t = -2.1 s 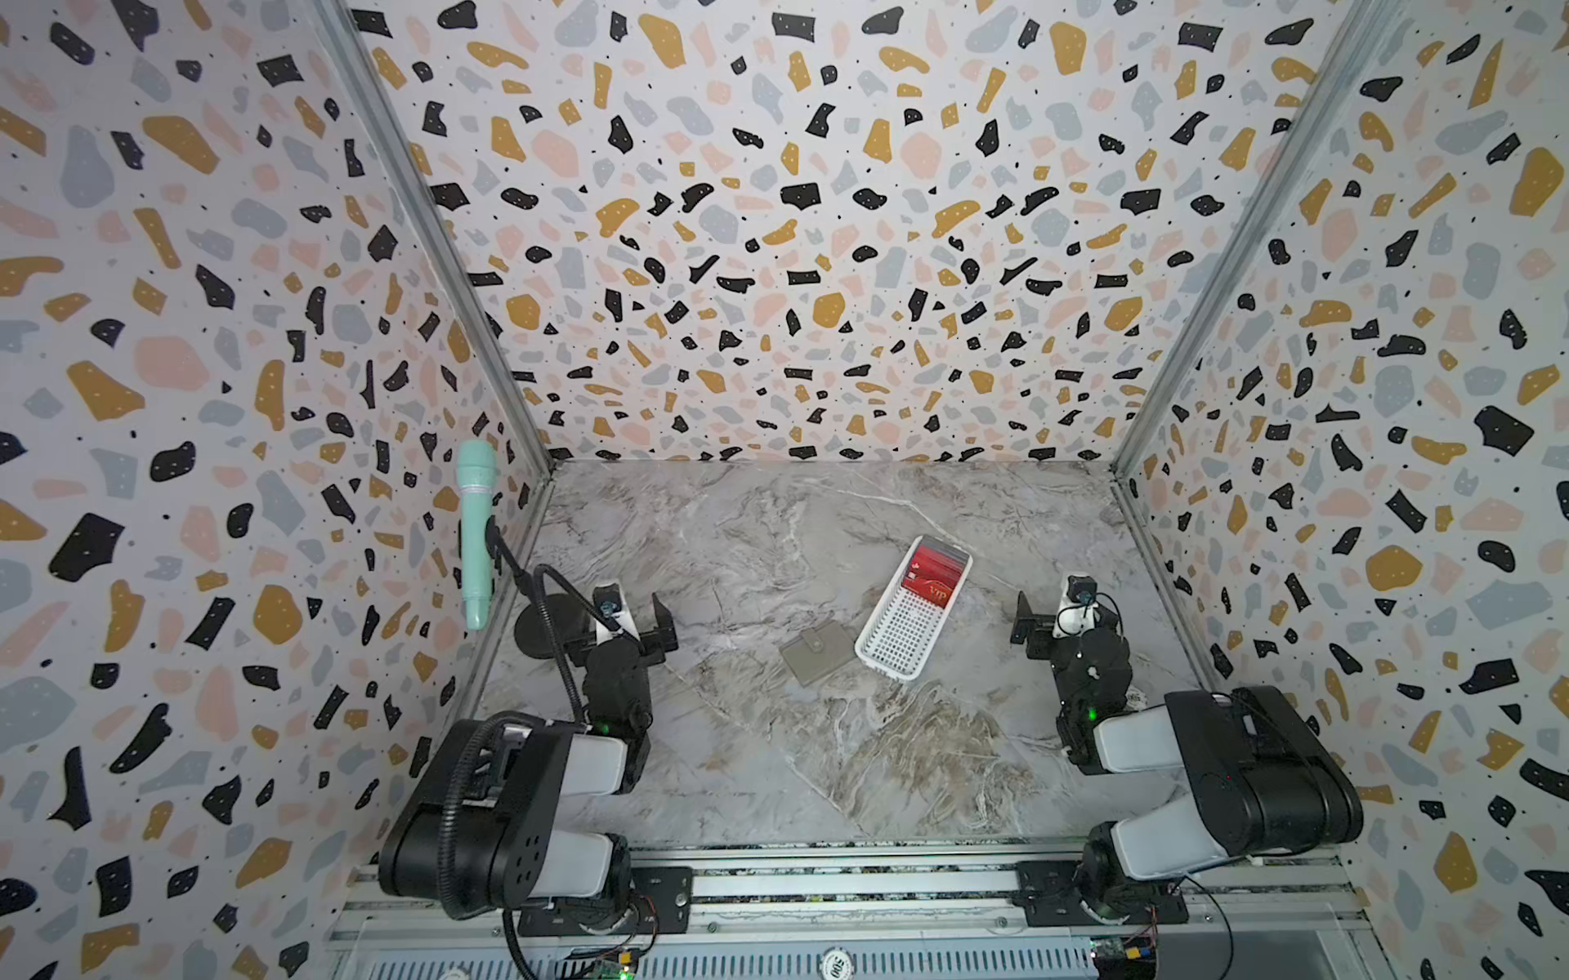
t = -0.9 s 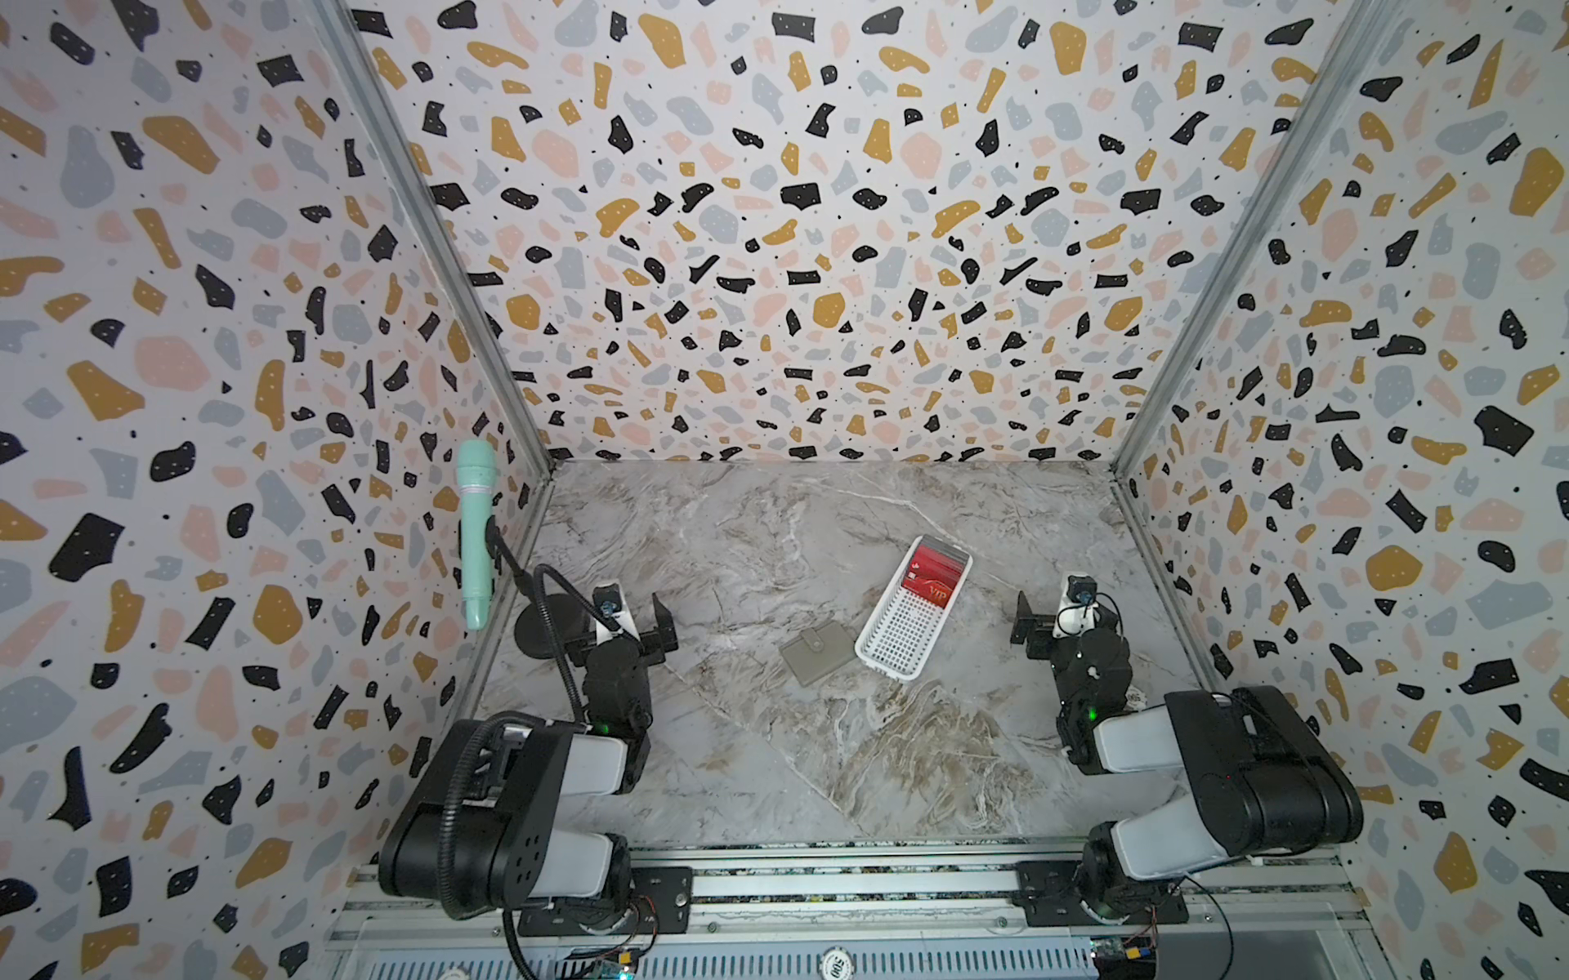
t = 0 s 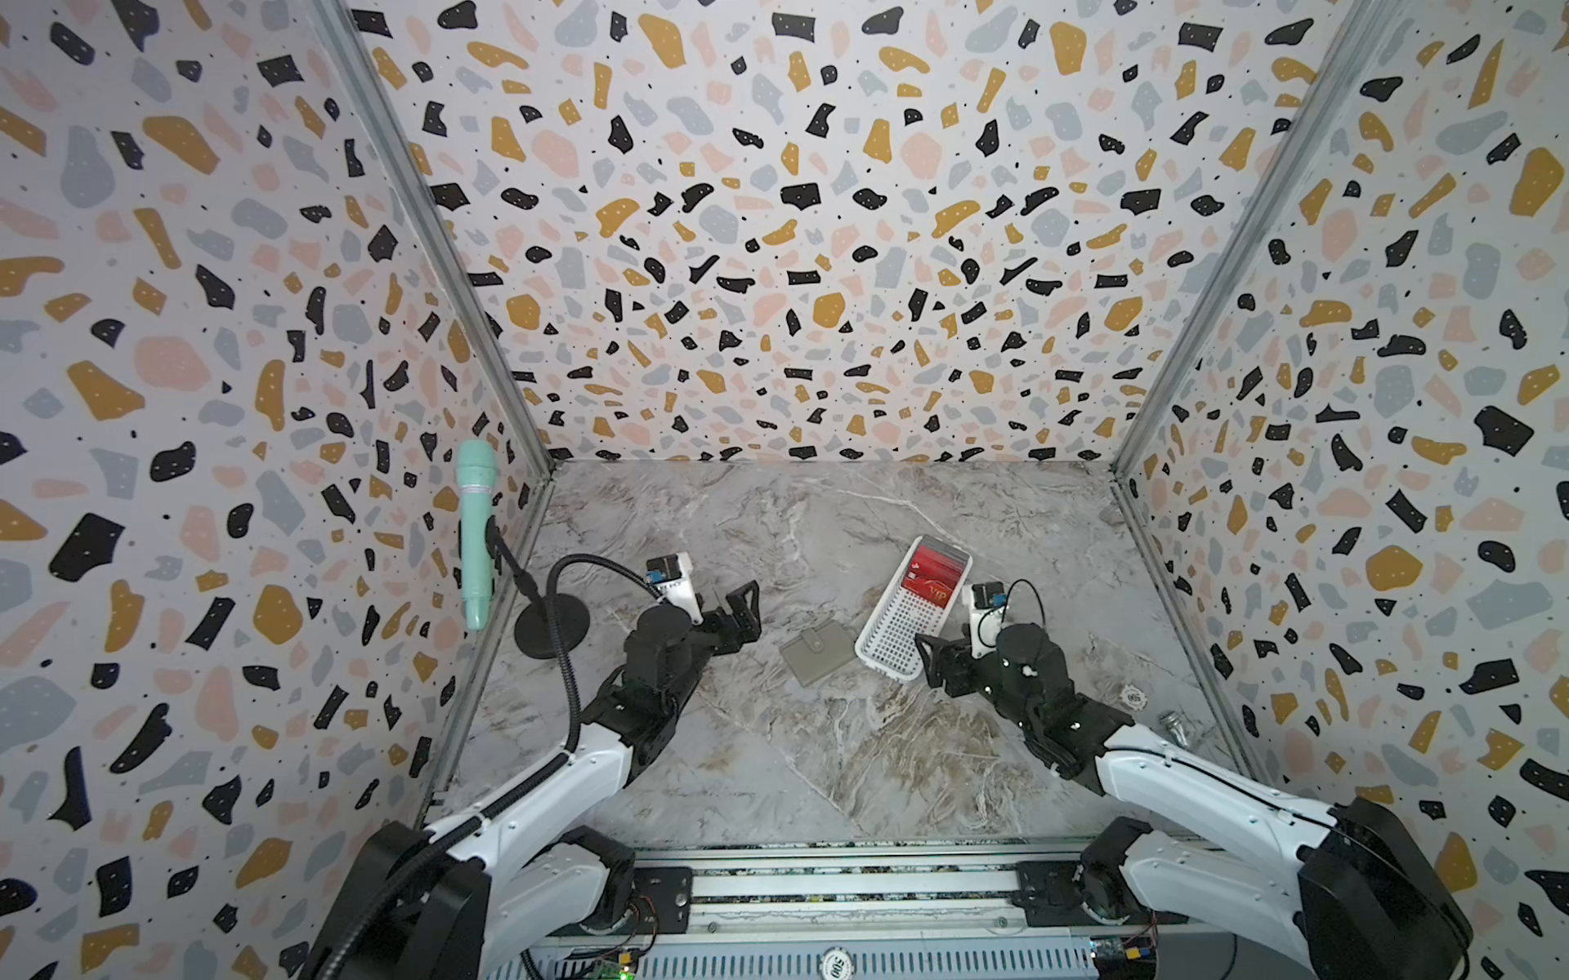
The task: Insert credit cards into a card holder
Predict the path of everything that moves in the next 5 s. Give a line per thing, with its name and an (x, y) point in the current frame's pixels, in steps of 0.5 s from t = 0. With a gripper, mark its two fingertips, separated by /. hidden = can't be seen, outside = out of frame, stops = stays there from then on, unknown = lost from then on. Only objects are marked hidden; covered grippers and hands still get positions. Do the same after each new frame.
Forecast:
grey card holder with blue sleeves: (816, 652) (816, 652) (816, 652) (811, 651) (805, 649) (804, 649) (809, 654) (846, 666) stops
white plastic basket: (914, 608) (914, 608) (914, 608) (904, 595) (894, 583) stops
left gripper: (731, 590)/(755, 583) (760, 605)/(784, 603) (762, 605)/(789, 603) (772, 597)/(794, 603) (782, 590)/(798, 603) (807, 588)/(819, 605) (811, 605)/(824, 622) (824, 652)/(838, 666) (837, 669)/(856, 684) (844, 647)/(858, 663) (847, 637)/(857, 655)
right gripper: (914, 637)/(949, 632) (892, 684)/(917, 676) (887, 684)/(910, 674) (863, 674)/(885, 664) (838, 664)/(860, 654) (824, 688)/(846, 679) (824, 693)/(846, 684) (851, 703)/(870, 693) (880, 686)/(904, 680) (891, 702)/(914, 695) (889, 714)/(911, 707)

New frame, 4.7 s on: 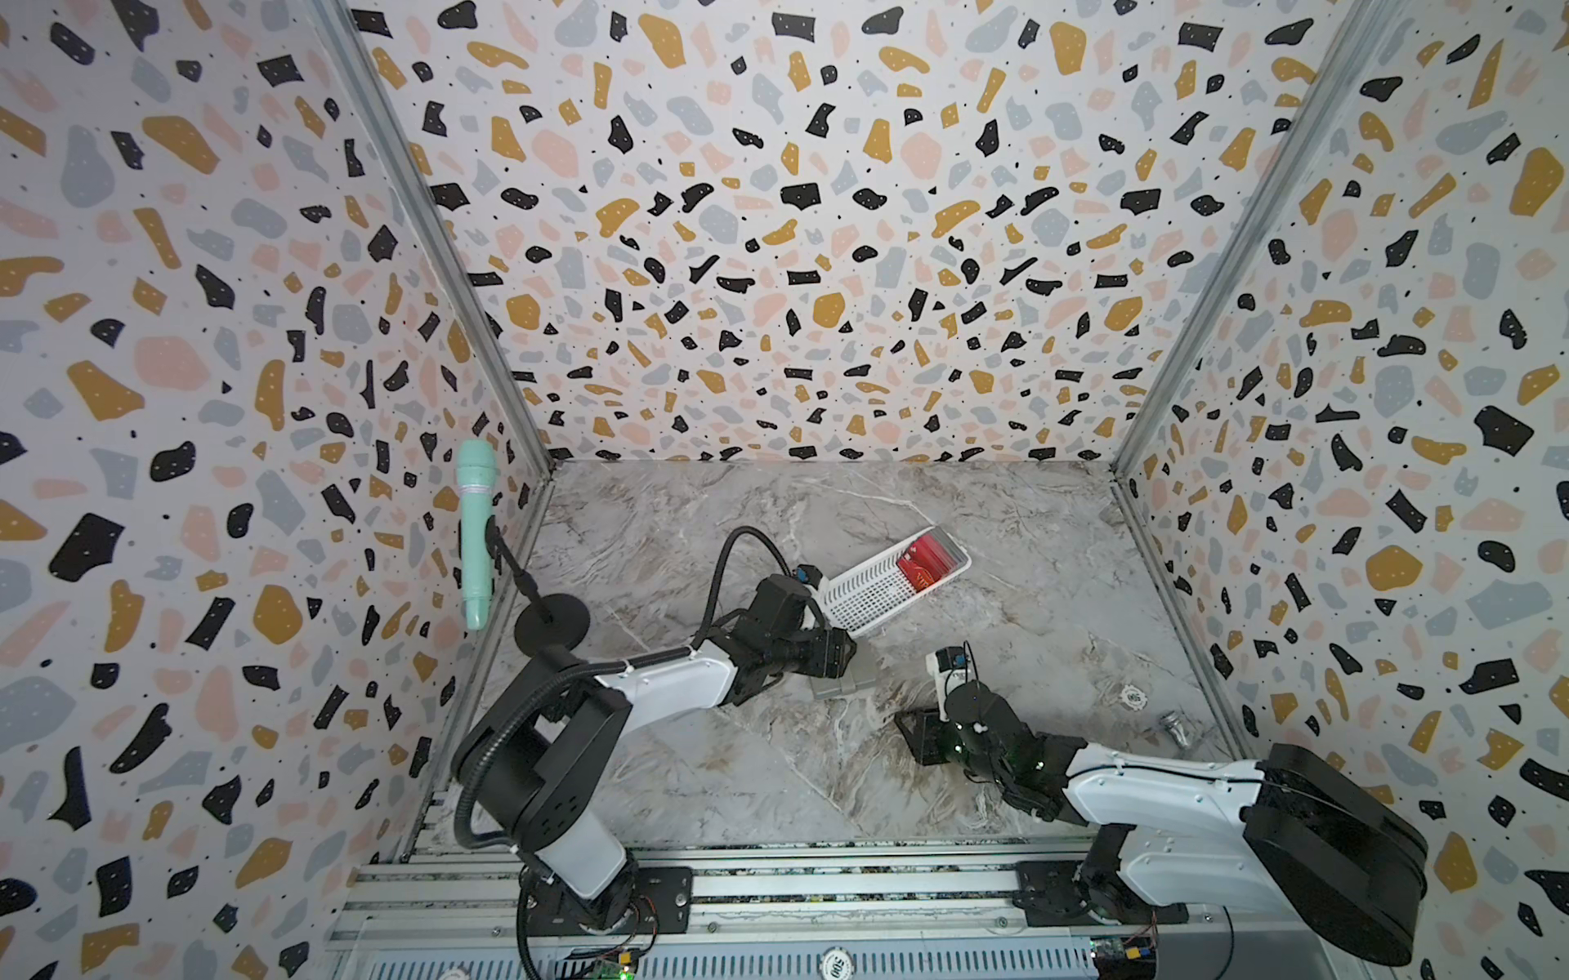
left gripper: (846, 632)/(856, 649) (848, 641)/(857, 658) (853, 677)/(867, 695) (853, 679)/(870, 694) (846, 668)/(860, 680) stops
right gripper: (892, 715)/(914, 708) (887, 714)/(909, 706) (886, 706)/(907, 697) (883, 692)/(903, 684) (876, 687)/(896, 679) (873, 688)/(893, 679) (875, 687)/(894, 679) (875, 685)/(893, 676) stops

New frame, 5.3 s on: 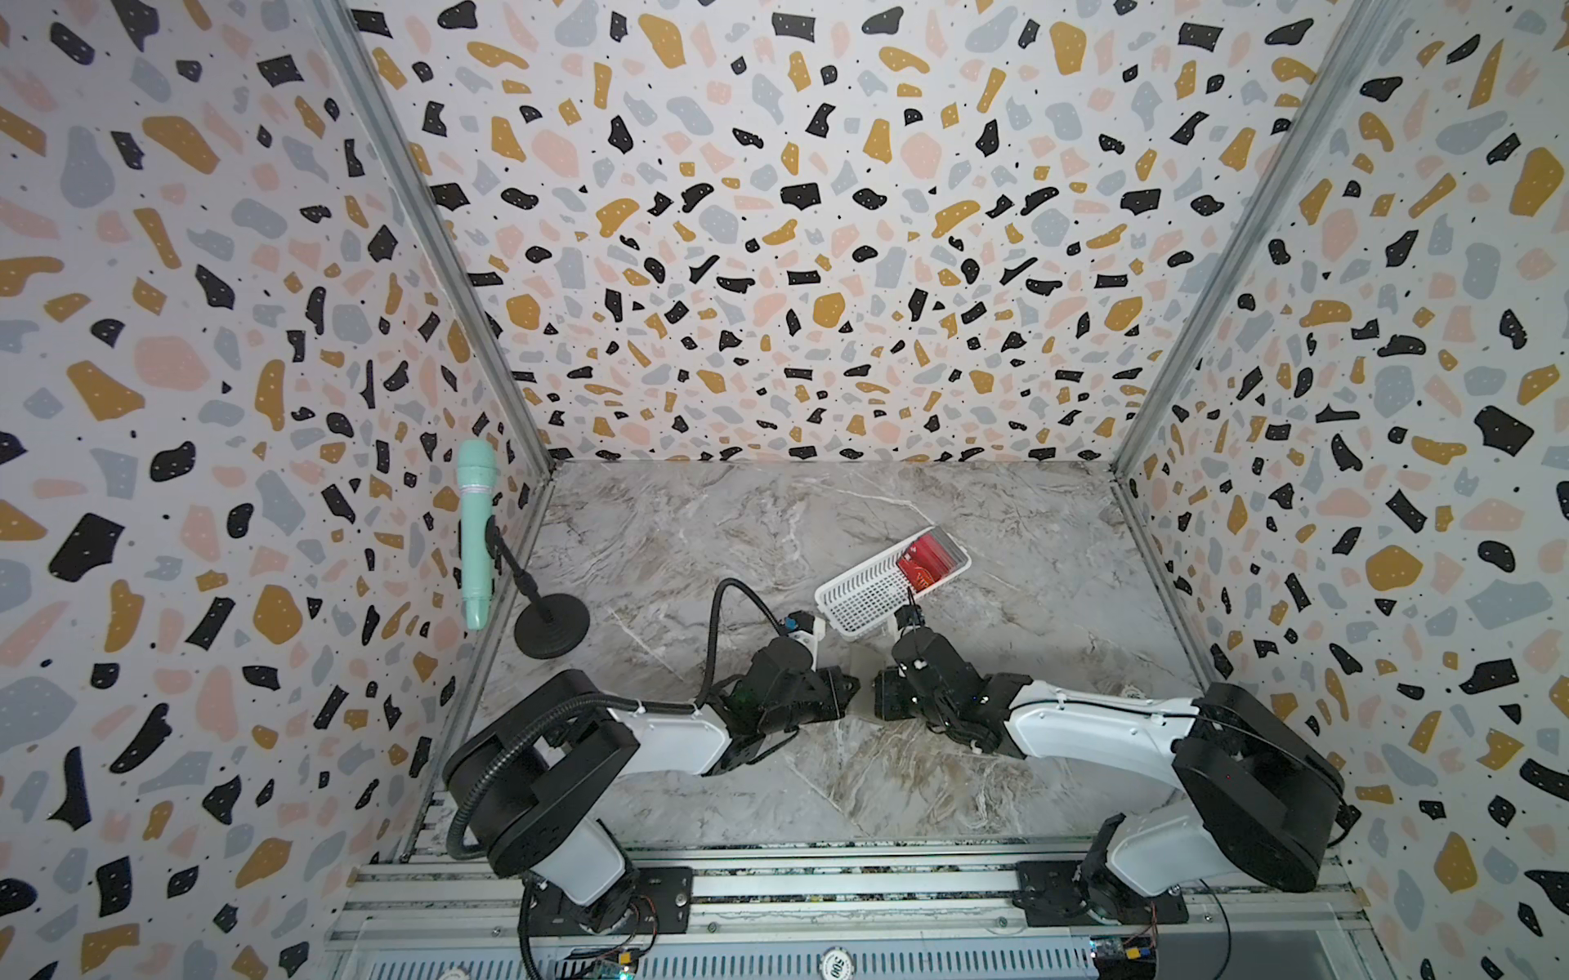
left gripper: (848, 674)/(860, 684) (843, 674)/(856, 684) (843, 674)/(856, 684) (848, 674)/(860, 683) (857, 672)/(869, 680) (861, 666)/(873, 677) (853, 666)/(863, 679) (840, 671)/(851, 682) (826, 676)/(838, 686) stops

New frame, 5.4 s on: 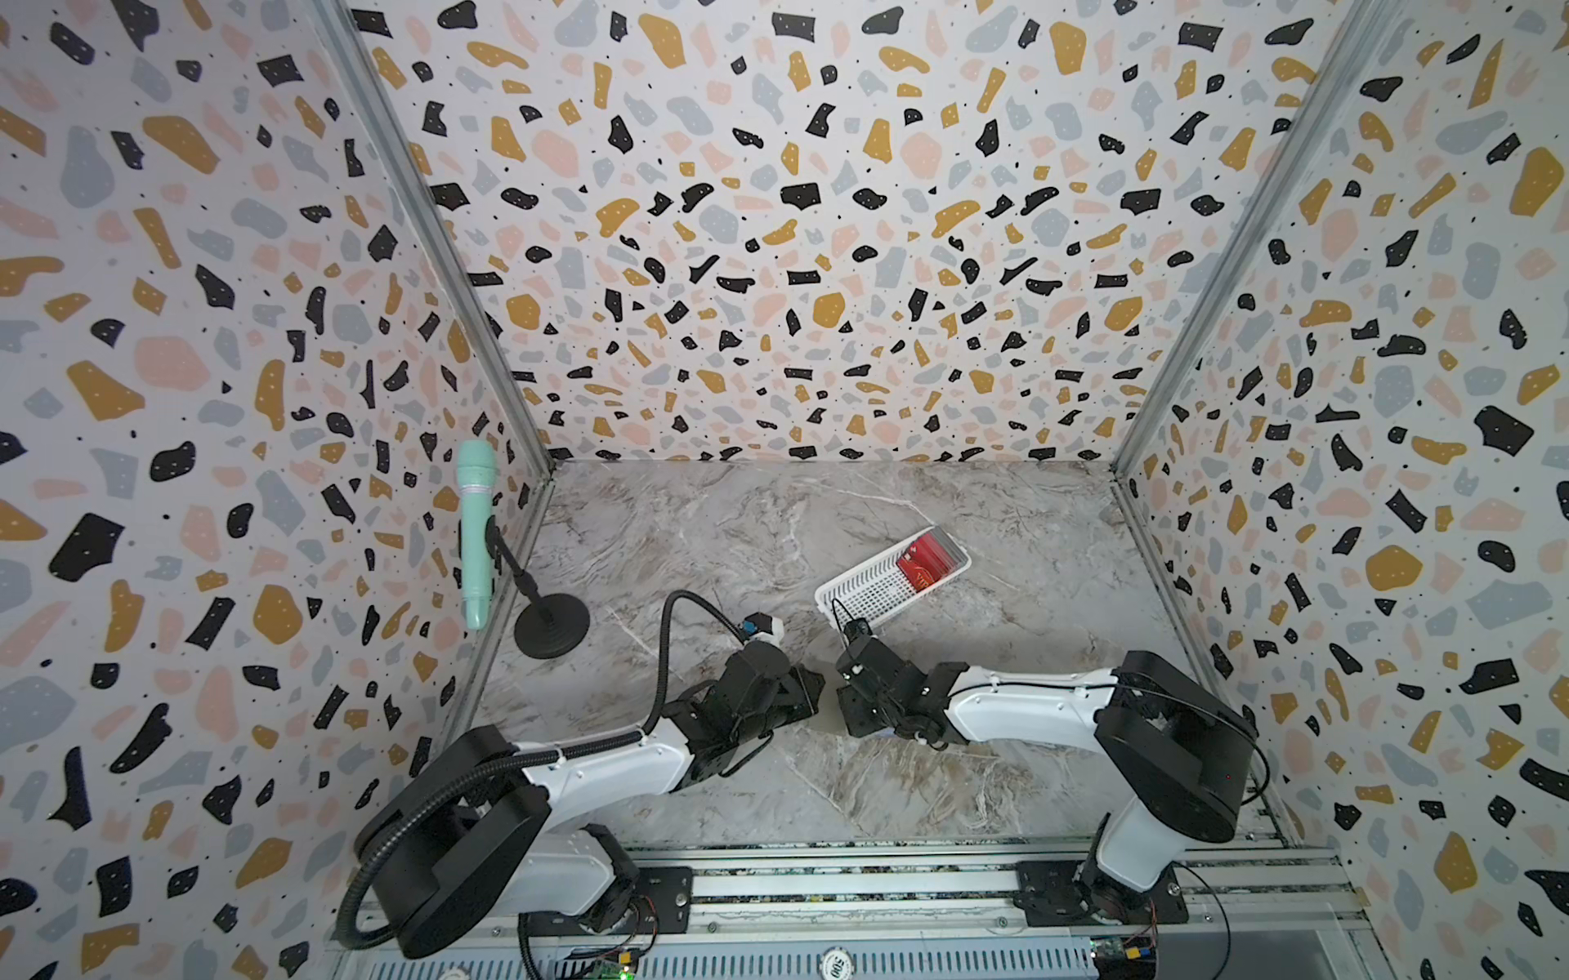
left gripper: (814, 671)/(824, 681) (820, 678)/(831, 687) (826, 686)/(838, 693) (831, 687)/(843, 695) (835, 686)/(846, 693) stops

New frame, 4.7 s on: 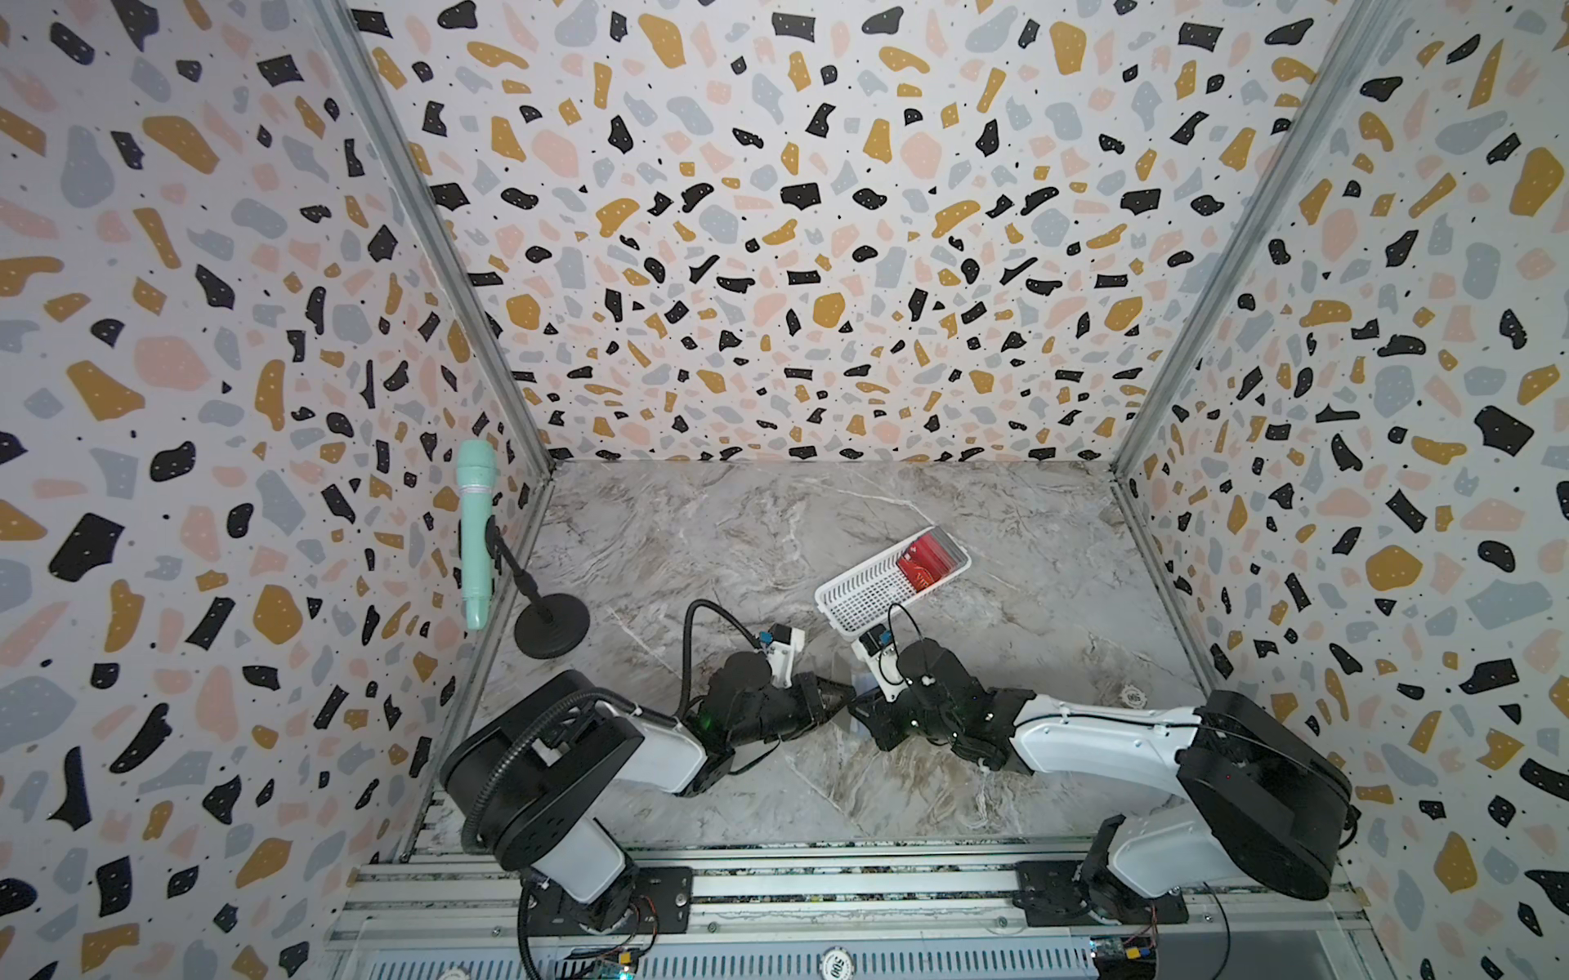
left gripper: (846, 686)/(856, 691) (846, 686)/(856, 691) (842, 688)/(854, 695) (837, 686)/(848, 693) (833, 679)/(845, 687) (830, 673)/(840, 683) (822, 687)/(834, 697) stops
right gripper: (848, 706)/(860, 696) (848, 708)/(860, 698) (883, 684)/(895, 676) (973, 646)/(986, 635) (965, 657)/(981, 643) (894, 686)/(909, 673) (880, 692)/(892, 680) (900, 684)/(910, 674) (902, 684)/(914, 674) (873, 696)/(883, 686) (875, 691)/(885, 681)

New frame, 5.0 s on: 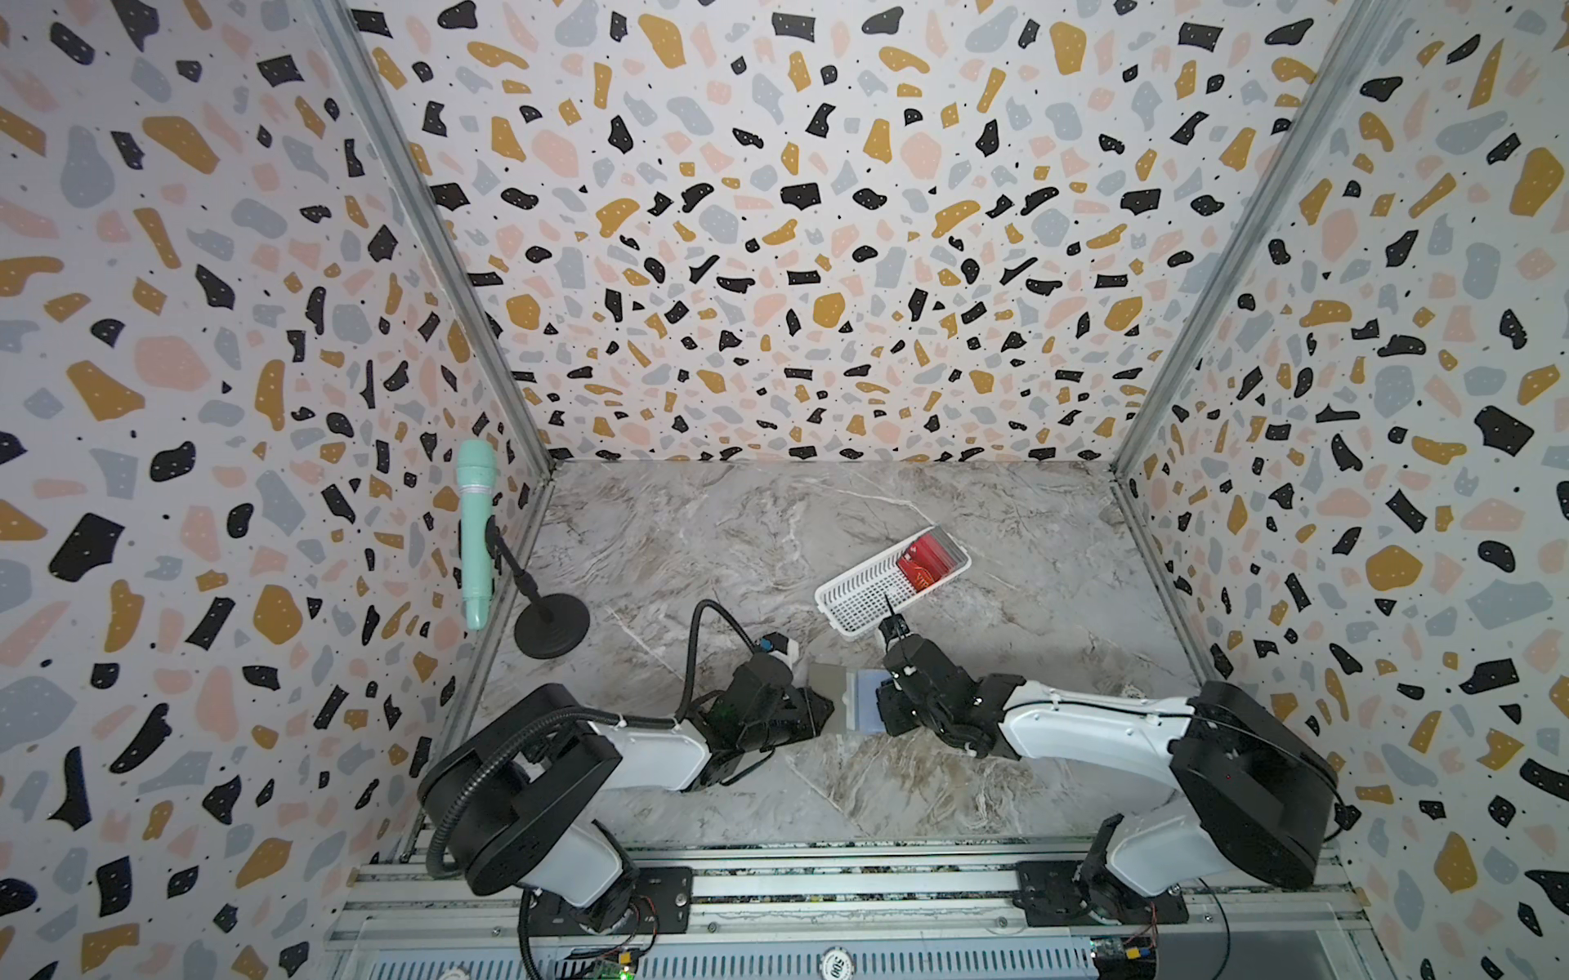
white plastic basket: (892, 581) (892, 581) (891, 581) (890, 581) (887, 592) (884, 607) (881, 622) stops
red credit cards: (922, 563) (922, 563) (921, 565) (920, 566) (917, 578) (915, 594) (913, 609) stops
left gripper: (824, 698)/(833, 708) (848, 639)/(860, 649) (852, 633)/(866, 641) (855, 626)/(872, 634) (856, 625)/(874, 633) (857, 626)/(876, 635) (858, 627)/(877, 637) (864, 615)/(882, 625) stops
right gripper: (875, 691)/(885, 681) (924, 617)/(941, 610) (923, 588)/(937, 578) (922, 559)/(933, 545) (919, 571)/(928, 556) (914, 592)/(924, 577) (910, 613)/(920, 598) stops

